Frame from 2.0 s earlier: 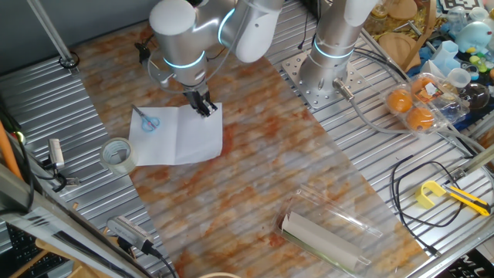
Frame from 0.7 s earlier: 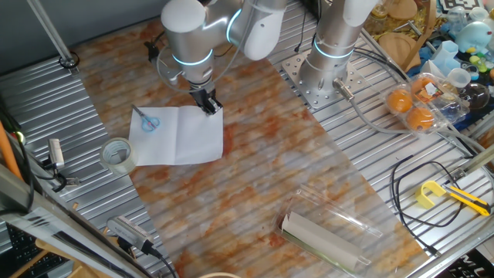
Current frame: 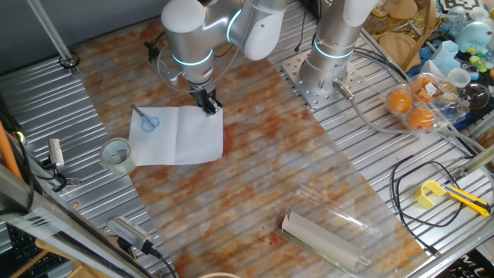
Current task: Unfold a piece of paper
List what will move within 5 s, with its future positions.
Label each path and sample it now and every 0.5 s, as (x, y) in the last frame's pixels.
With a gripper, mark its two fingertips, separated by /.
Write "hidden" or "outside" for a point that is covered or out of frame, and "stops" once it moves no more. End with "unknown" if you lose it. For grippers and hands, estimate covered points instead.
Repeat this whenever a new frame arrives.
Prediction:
gripper: (209, 114)/(209, 114) (208, 113)/(208, 113) (199, 115)/(199, 115) (193, 118)/(193, 118) (189, 114)/(189, 114) (189, 114)/(189, 114) (188, 116)/(188, 116) (189, 115)/(189, 115) (188, 115)/(188, 115) (191, 118)/(191, 118) (198, 124)/(198, 124)

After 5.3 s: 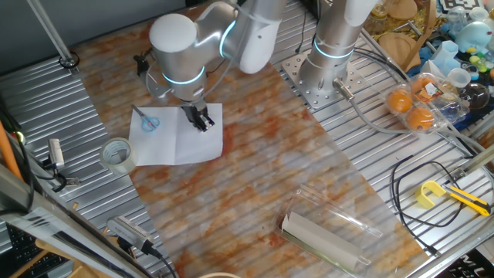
gripper: (201, 129)/(201, 129) (206, 134)/(206, 134) (211, 144)/(211, 144) (218, 154)/(218, 154) (220, 156)/(220, 156) (220, 156)/(220, 156) (217, 152)/(217, 152) (216, 149)/(216, 149) (218, 154)/(218, 154) stops

